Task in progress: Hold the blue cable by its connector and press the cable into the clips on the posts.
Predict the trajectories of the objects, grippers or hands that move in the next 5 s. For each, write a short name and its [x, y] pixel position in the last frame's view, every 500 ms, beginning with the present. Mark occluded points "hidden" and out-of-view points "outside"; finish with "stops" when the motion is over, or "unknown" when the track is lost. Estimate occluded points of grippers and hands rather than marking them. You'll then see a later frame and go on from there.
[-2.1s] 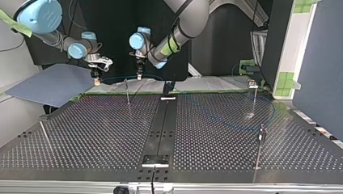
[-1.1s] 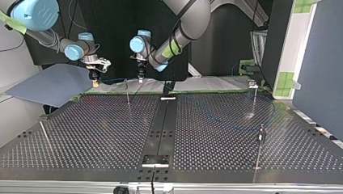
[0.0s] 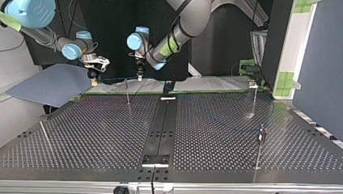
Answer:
blue cable: [195, 107] [196, 106] [196, 105] [197, 105] [197, 105] [197, 105] [197, 104] [197, 104] [197, 102] [197, 100] [197, 96]
robot's left gripper: [140, 80] [140, 80] [142, 82] [144, 85] [145, 88] [146, 90] [146, 93] [150, 92] [153, 94] [149, 99] [150, 99]
robot's right gripper: [96, 82] [94, 84] [94, 84] [95, 84] [94, 86] [92, 89] [91, 92] [92, 92] [89, 96] stops

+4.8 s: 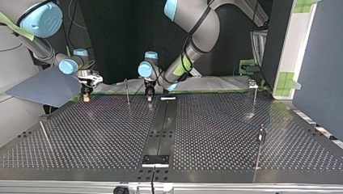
blue cable: [197, 98] [198, 92] [200, 86] [200, 82] stops
robot's left gripper: [150, 100] [148, 96] [139, 95] [140, 89] [135, 84] [128, 79] [128, 78] [128, 77] [127, 79] [130, 82] [137, 84]

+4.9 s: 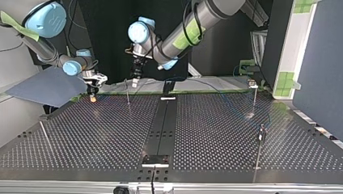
robot's left gripper: [135, 84] [142, 81] [146, 75] [149, 64] [158, 58] [164, 47] [176, 36] [189, 26] [198, 18] stops
robot's right gripper: [96, 98] [96, 98] [98, 98] [98, 98] [99, 98] [100, 98] [99, 100] [97, 100] [96, 97] [89, 102] [85, 103]

